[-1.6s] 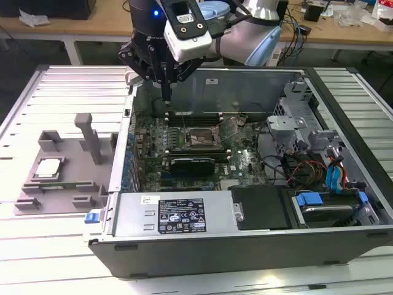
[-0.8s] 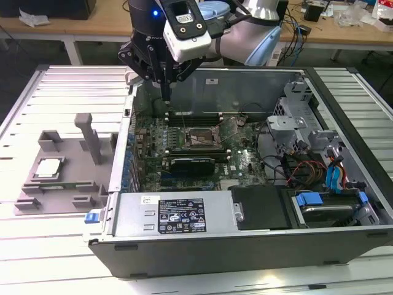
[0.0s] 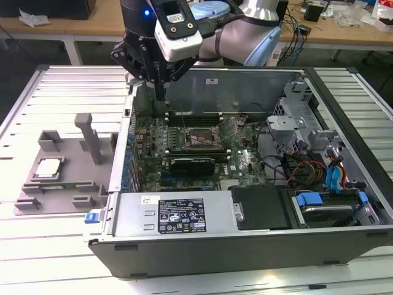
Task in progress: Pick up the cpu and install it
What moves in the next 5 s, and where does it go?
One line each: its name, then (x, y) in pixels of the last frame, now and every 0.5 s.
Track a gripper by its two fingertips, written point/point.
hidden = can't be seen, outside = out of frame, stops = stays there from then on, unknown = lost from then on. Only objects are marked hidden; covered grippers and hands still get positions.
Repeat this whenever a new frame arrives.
gripper: (162, 101)/(162, 101) (157, 100)/(157, 100) (151, 101)/(151, 101) (148, 101)/(148, 101) (145, 101)/(144, 101) (142, 101)/(141, 101) (136, 101)/(136, 101) (132, 101)/(132, 101) (124, 101)/(124, 101) (113, 101)/(113, 101) (107, 103)/(106, 103)

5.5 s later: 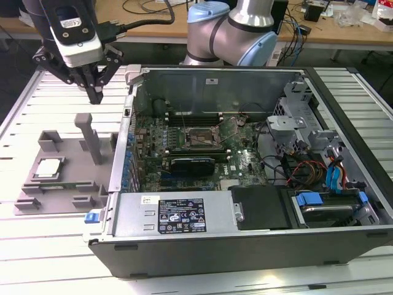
gripper: (100, 105)/(99, 105) (91, 106)/(91, 106) (86, 107)/(86, 107) (82, 108)/(82, 108) (77, 109)/(77, 109) (70, 111)/(69, 111) (60, 113)/(59, 113) (56, 116)/(56, 116) (53, 119)/(53, 119) (51, 120)/(50, 120) (47, 122)/(47, 122)

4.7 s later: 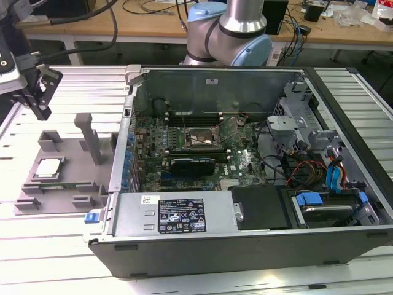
gripper: (49, 121)/(49, 121) (46, 124)/(46, 124) (43, 125)/(42, 125) (39, 126)/(39, 126) (38, 126)/(38, 126) (38, 126)/(37, 126) (38, 126)/(37, 126) (37, 128)/(37, 128) (38, 131)/(37, 131) (38, 133)/(38, 133) (39, 134)/(38, 134)

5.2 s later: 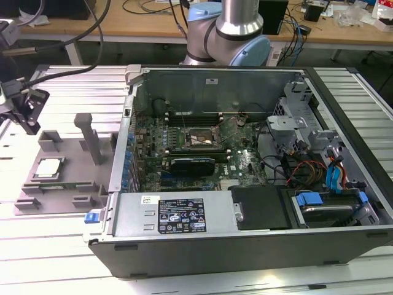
gripper: (39, 135)/(39, 135) (39, 135)/(39, 135) (38, 137)/(38, 137) (38, 141)/(38, 141) (39, 146)/(39, 146) (40, 151)/(40, 151) (42, 155)/(41, 155) (44, 158)/(44, 158) (48, 162)/(48, 162) (50, 163)/(49, 163) (53, 163)/(46, 164)

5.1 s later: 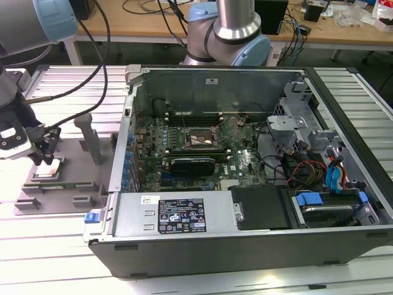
gripper: (54, 163)/(45, 164) (63, 161)/(34, 163) (64, 161)/(32, 163) (66, 164)/(34, 166) (67, 166)/(36, 168) (68, 167)/(38, 170) (70, 167)/(39, 169) stops

